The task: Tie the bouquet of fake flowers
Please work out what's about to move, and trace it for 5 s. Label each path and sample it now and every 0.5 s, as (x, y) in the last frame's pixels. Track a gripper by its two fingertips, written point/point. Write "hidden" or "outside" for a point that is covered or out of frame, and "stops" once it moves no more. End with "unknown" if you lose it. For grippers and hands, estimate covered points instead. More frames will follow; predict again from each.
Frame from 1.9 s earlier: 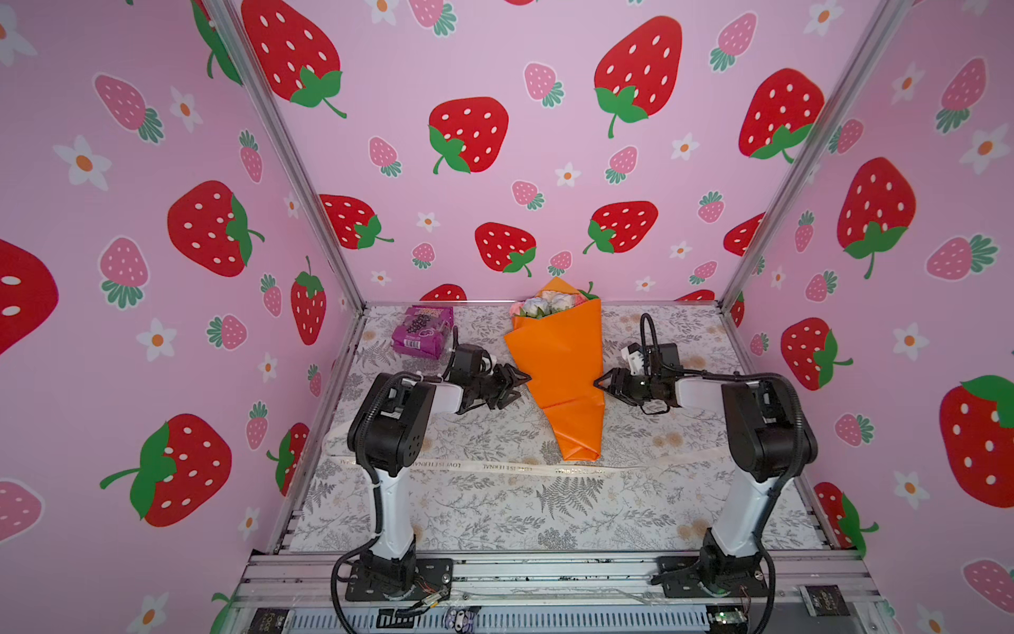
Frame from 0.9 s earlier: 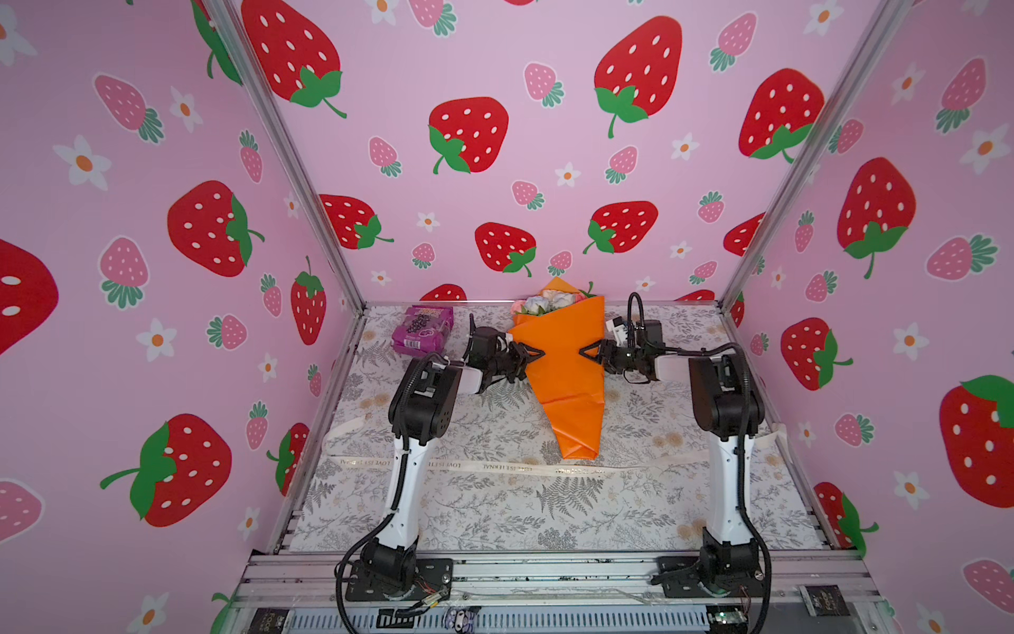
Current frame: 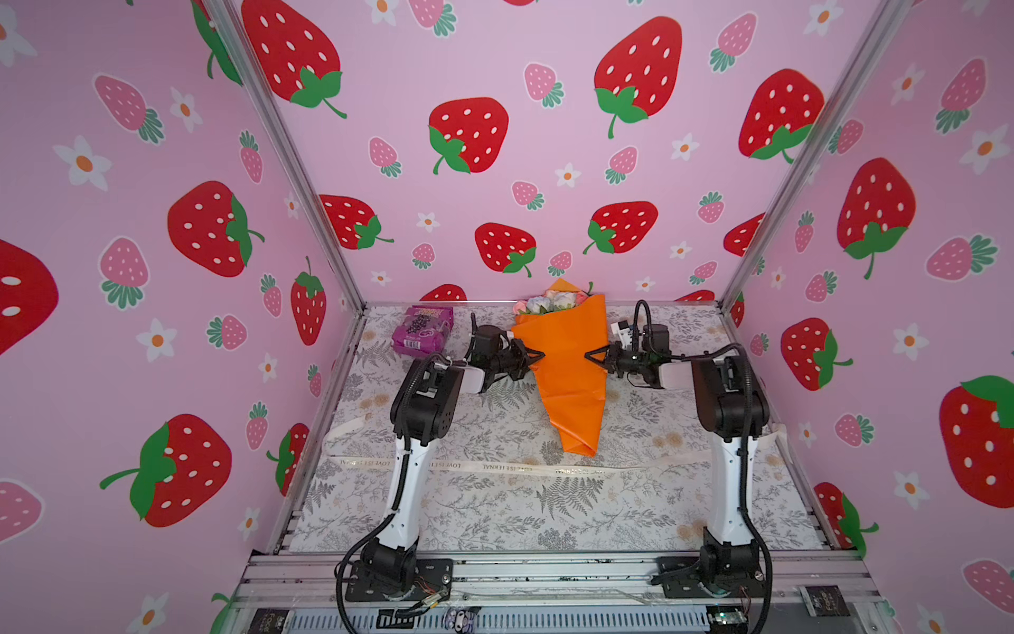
orange-wrapped flower bouquet: (567, 365) (564, 399) (555, 432) (552, 428) (554, 411) (555, 401) (548, 437) stops
robot's left gripper: (544, 355)/(544, 354) (536, 384)/(536, 384) (524, 428)/(524, 428) (525, 423)/(525, 423) (530, 387)/(530, 387) (528, 389)/(528, 389) (521, 425)/(522, 425) stops
robot's right gripper: (585, 354)/(586, 355) (583, 379)/(584, 379) (575, 427)/(575, 427) (574, 423)/(574, 424) (576, 384)/(576, 384) (575, 384)/(575, 384) (572, 426)/(574, 427) (601, 423)/(614, 430) (620, 455)/(636, 469) (628, 453)/(643, 469) (623, 459)/(627, 464)

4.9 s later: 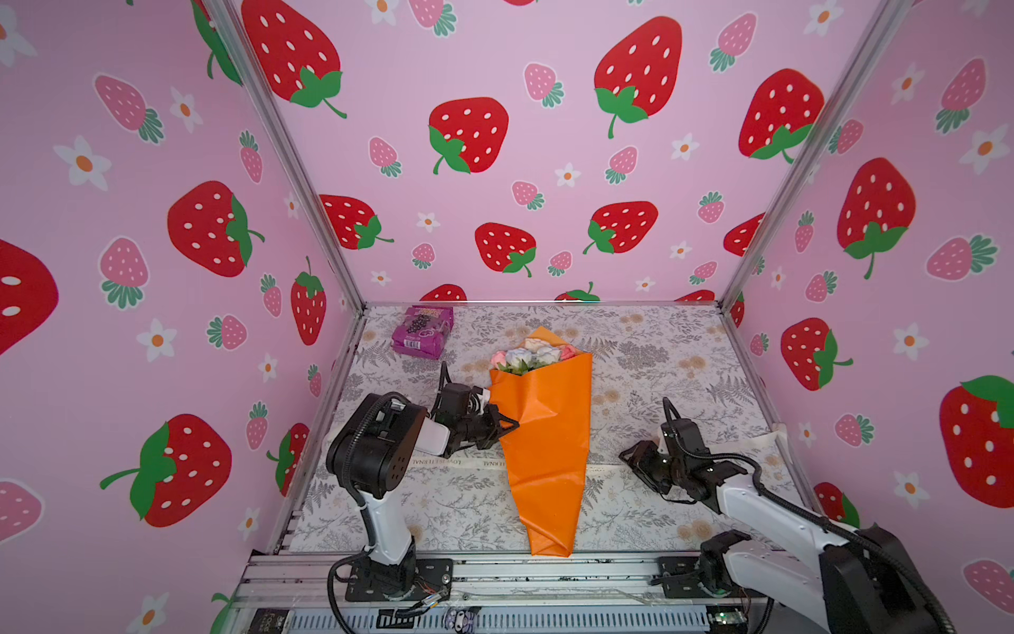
orange-wrapped flower bouquet: (543, 437) (550, 418) stops
long cream ribbon: (555, 463) (556, 449) (556, 433) stops
robot's left gripper: (518, 426)/(518, 425) (524, 412)/(524, 411) (527, 395)/(528, 394) (530, 400)/(530, 400) (526, 410)/(528, 405) (515, 409)/(524, 399) (502, 430)/(513, 419) (519, 409)/(522, 406) (517, 406)/(524, 398) (474, 429)/(489, 414) (419, 468)/(438, 448)
robot's right gripper: (621, 456)/(632, 469) (621, 431)/(621, 432) (619, 403)/(619, 403) (616, 393)/(626, 403) (601, 407)/(613, 415) (591, 400)/(604, 407) (582, 394)/(593, 398) (583, 392)/(586, 393) (584, 388)/(588, 390) (593, 376)/(603, 383) (604, 366)/(616, 372)

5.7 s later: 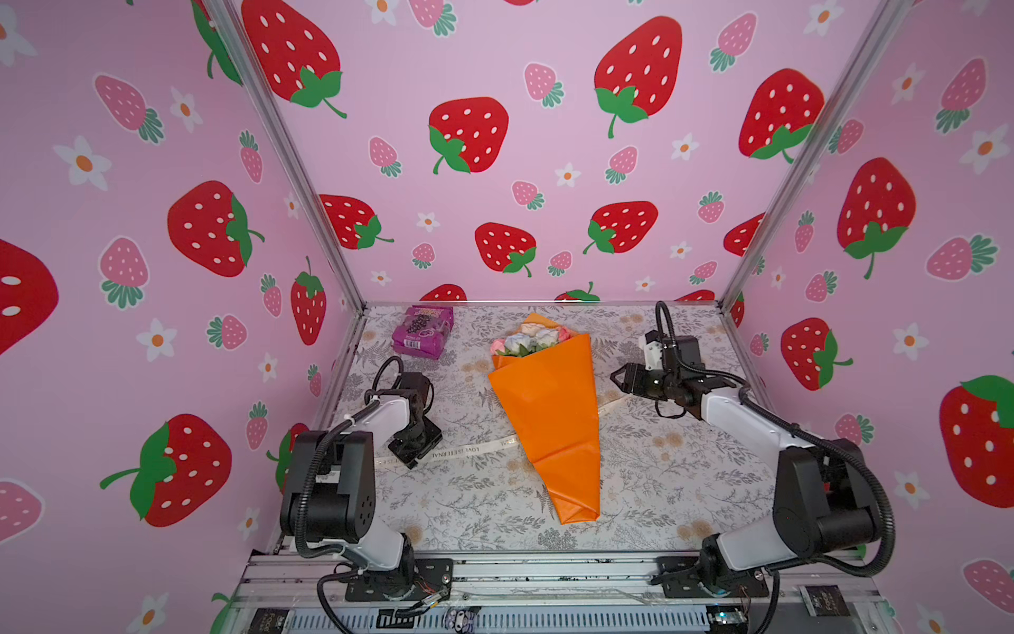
robot's left gripper: (416, 463)/(431, 448) (424, 451)/(424, 451) (418, 431)/(418, 431) (419, 425)/(419, 425) (426, 415)/(426, 415) (429, 409)/(429, 409) stops
robot's right gripper: (613, 375)/(627, 381) (627, 380)/(642, 386) (626, 398)/(640, 406) (613, 403)/(627, 410) (694, 406)/(713, 423) (707, 400)/(727, 417) (717, 409)/(718, 411) (713, 407)/(726, 417) (708, 405)/(732, 420) (715, 409)/(721, 413) (704, 390)/(704, 390)

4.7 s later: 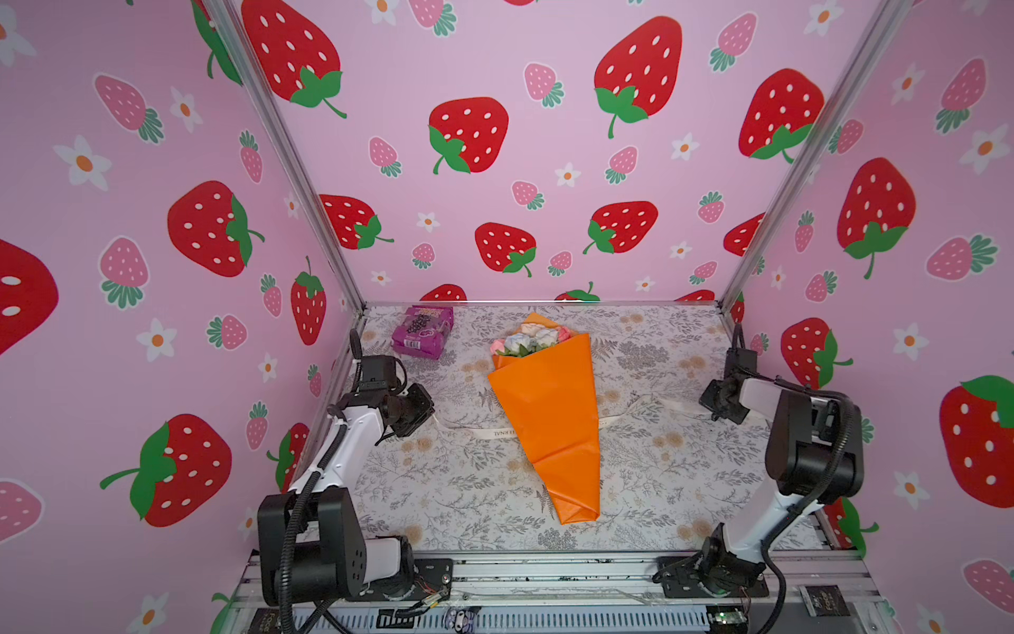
long cream ribbon: (564, 426) (567, 422) (571, 417) (556, 395) (552, 387) (549, 402) (536, 420) (534, 423) (532, 424) (535, 415) (543, 401)
robot's left gripper: (432, 409)/(432, 409) (432, 407)/(432, 407) (439, 402)/(439, 402) (456, 396)/(456, 396) (462, 402)/(462, 402) (471, 399)/(471, 399) (467, 394)/(467, 394) (500, 390)/(500, 390) (537, 399)/(537, 399) (534, 398)/(534, 398) (508, 387)/(519, 393)
robot's right gripper: (715, 408)/(715, 408) (705, 351)/(705, 351) (655, 323)/(655, 323) (545, 307)/(545, 307) (551, 298)/(551, 298) (502, 318)/(502, 318) (482, 399)/(484, 396) (542, 373)/(554, 364) (541, 404)/(547, 380) (525, 396)/(525, 395) (563, 343)/(563, 343)

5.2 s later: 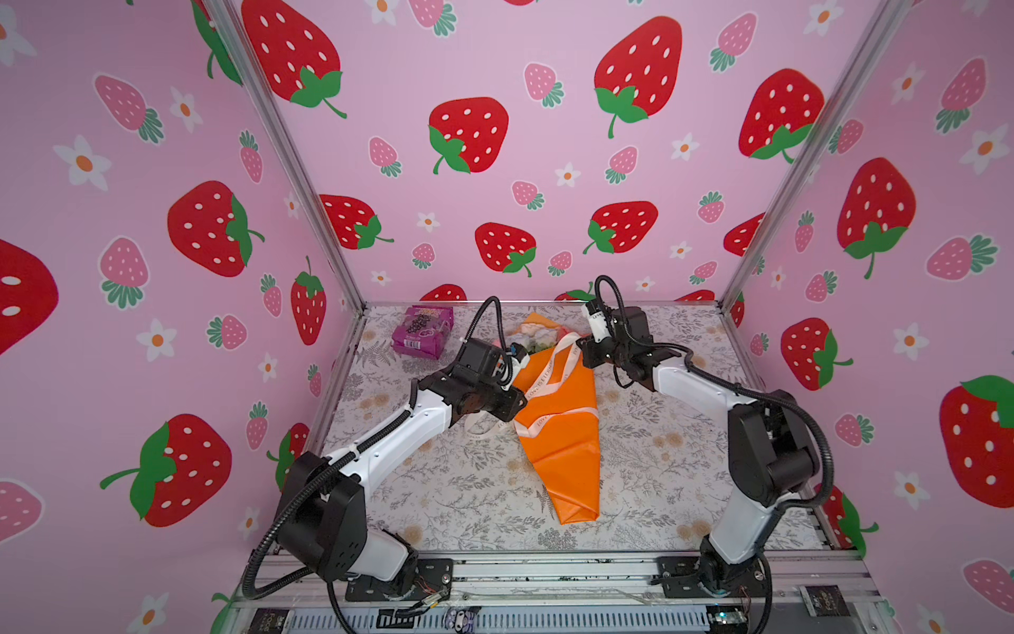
long cream ribbon: (545, 396) (553, 400) (555, 401) (555, 401) (553, 408) (549, 414) (548, 415) (547, 415) (547, 417) (542, 417) (537, 418)
robot's left gripper: (516, 396)/(528, 404) (544, 415)/(556, 427) (543, 408)/(554, 420) (543, 421)/(548, 427) (546, 414)/(546, 414) (548, 409)/(548, 409) (549, 409)/(549, 409) (551, 411)/(551, 411) (552, 414)/(552, 414) (545, 411)/(554, 416) (470, 406)/(491, 406)
robot's right gripper: (576, 343)/(577, 343) (581, 370)/(581, 370) (585, 373)/(585, 373) (584, 373)/(584, 373) (579, 384)/(579, 384) (575, 417)/(580, 415) (587, 398)/(600, 400) (571, 415)/(584, 422) (570, 417)/(579, 422) (579, 414)/(579, 414) (583, 415)/(584, 415)

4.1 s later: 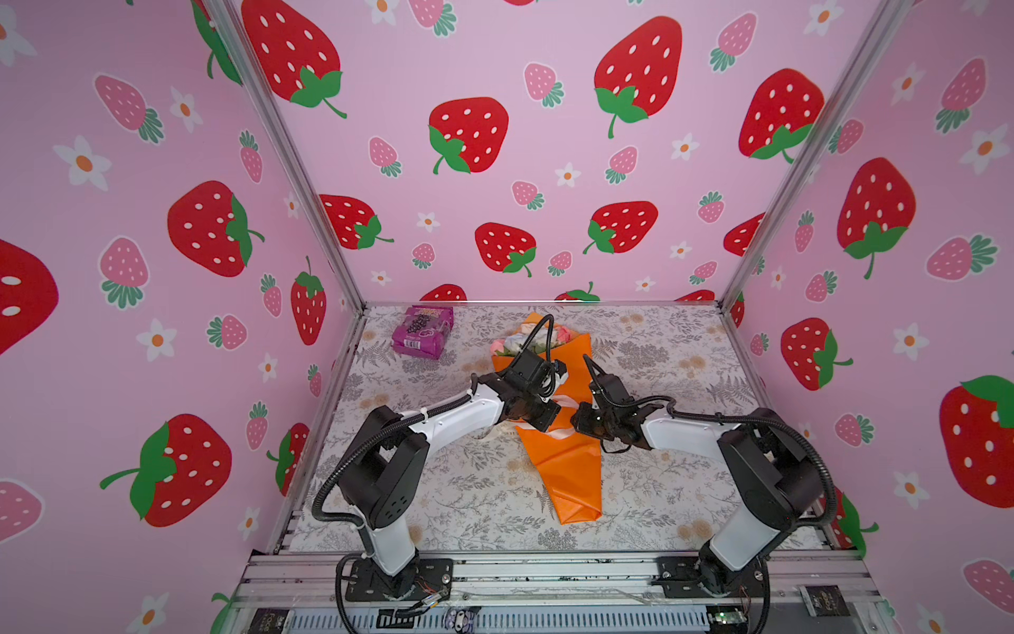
robot's left gripper: (552, 414)/(552, 414) (534, 411)/(548, 419) (462, 414)/(484, 412) (456, 431)/(477, 425) (469, 427)/(470, 426) (460, 412)/(460, 412) (457, 420)/(457, 420) (474, 426)/(474, 426) (442, 427)/(442, 427) (408, 443)/(408, 443) (378, 462)/(378, 462)
robot's right gripper: (572, 419)/(578, 422) (580, 409)/(580, 409) (583, 414)/(583, 414) (583, 414)/(583, 414) (592, 414)/(593, 414) (650, 408)/(650, 408) (672, 383)/(672, 383) (666, 357)/(666, 357) (694, 353)/(694, 353) (703, 367)/(703, 367) (711, 395)/(711, 395)

